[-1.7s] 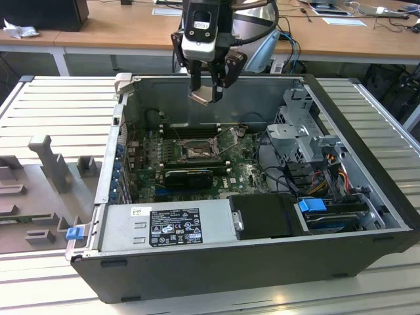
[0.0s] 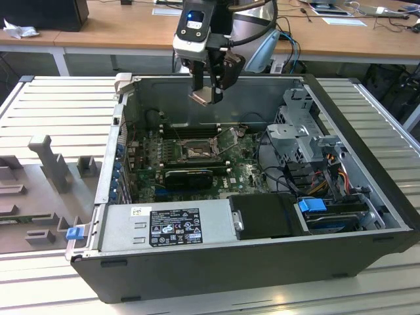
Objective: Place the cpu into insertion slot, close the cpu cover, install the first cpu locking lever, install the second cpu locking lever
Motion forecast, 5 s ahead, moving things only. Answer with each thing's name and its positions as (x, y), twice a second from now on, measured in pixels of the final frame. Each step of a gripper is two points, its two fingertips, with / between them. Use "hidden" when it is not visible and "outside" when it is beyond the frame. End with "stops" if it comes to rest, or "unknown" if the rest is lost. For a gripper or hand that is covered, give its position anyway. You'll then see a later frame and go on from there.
gripper: (215, 102)/(199, 92) (215, 103)/(200, 92) (215, 103)/(201, 92) (215, 104)/(202, 92) (214, 104)/(203, 92) (214, 105)/(203, 93) (214, 106)/(204, 93) (213, 109)/(206, 95) stops

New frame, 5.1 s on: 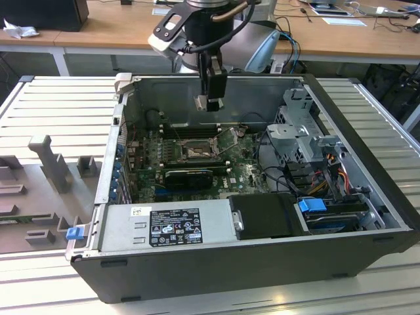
square silver CPU: (209, 102) (209, 104) (209, 107) (208, 112) (208, 116) (207, 119) (207, 123) (207, 126) (207, 129) (206, 133) (206, 134)
gripper: (212, 111)/(207, 97) (211, 112)/(208, 98) (211, 114)/(208, 101) (210, 120)/(208, 106) (210, 125)/(207, 111) (209, 128)/(207, 114) (209, 131)/(206, 117) (208, 134)/(206, 120) (208, 138)/(206, 124) (208, 141)/(205, 127) (207, 144)/(205, 130)

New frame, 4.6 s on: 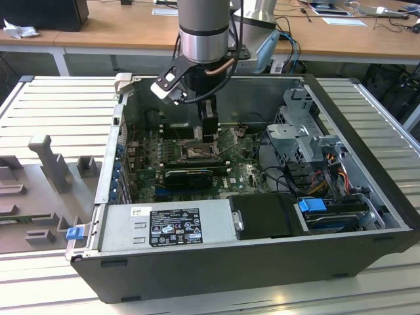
square silver CPU: (206, 133) (206, 134) (205, 136) (205, 137) (205, 138) (204, 139) (204, 139) (203, 140) (202, 140) stops
gripper: (208, 142)/(205, 128) (207, 144)/(205, 130) (207, 146)/(205, 133) (207, 147)/(204, 133) (206, 147)/(204, 133) (206, 147)/(204, 134) (205, 148)/(203, 134) (204, 148)/(202, 135) (203, 149)/(201, 135) (202, 150)/(201, 137) (201, 152)/(199, 139)

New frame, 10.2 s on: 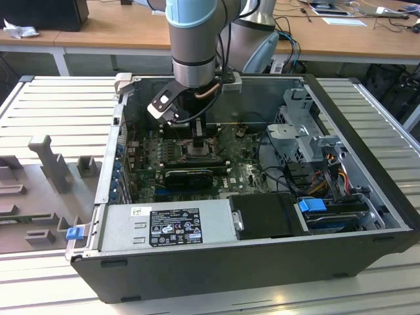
gripper: (199, 147)/(199, 147) (199, 146)/(199, 146) (199, 145)/(199, 144) (200, 145)/(200, 144) (200, 142)/(200, 142) (200, 139)/(200, 138) (202, 138)/(202, 138) (203, 137)/(203, 137) stops

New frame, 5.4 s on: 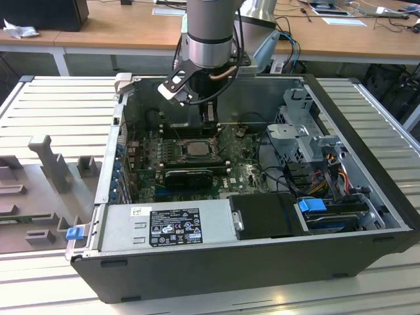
gripper: (206, 135)/(206, 134) (208, 134)/(208, 134) (208, 131)/(208, 131) (210, 130)/(210, 130) (211, 128)/(211, 128) (215, 128)/(215, 128) (220, 128)/(219, 128) (225, 128)/(225, 128) (232, 128)/(232, 128) (238, 128)/(237, 128) (241, 127)/(241, 127)

